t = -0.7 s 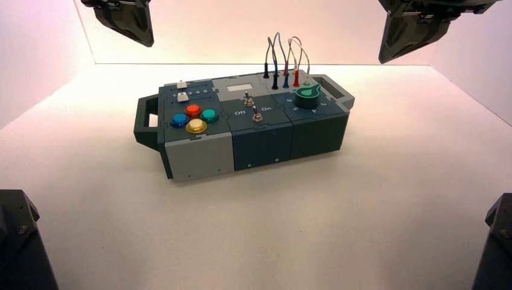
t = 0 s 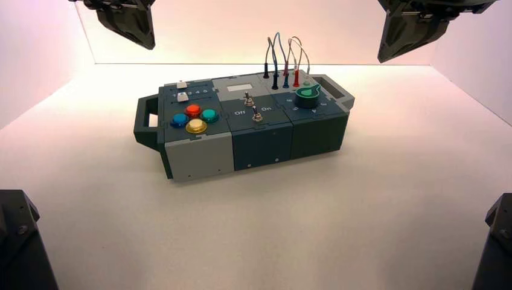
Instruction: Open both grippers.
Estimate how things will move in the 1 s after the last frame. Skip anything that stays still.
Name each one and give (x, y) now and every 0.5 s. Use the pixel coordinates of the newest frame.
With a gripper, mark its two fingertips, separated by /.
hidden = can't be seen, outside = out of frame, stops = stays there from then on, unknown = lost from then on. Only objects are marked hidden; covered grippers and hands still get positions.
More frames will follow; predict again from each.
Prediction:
robot's left gripper: (149, 43)/(149, 43) (150, 47)/(150, 47) (129, 39)/(181, 49)
robot's right gripper: (386, 54)/(386, 54) (386, 54)/(386, 54) (354, 31)/(416, 25)

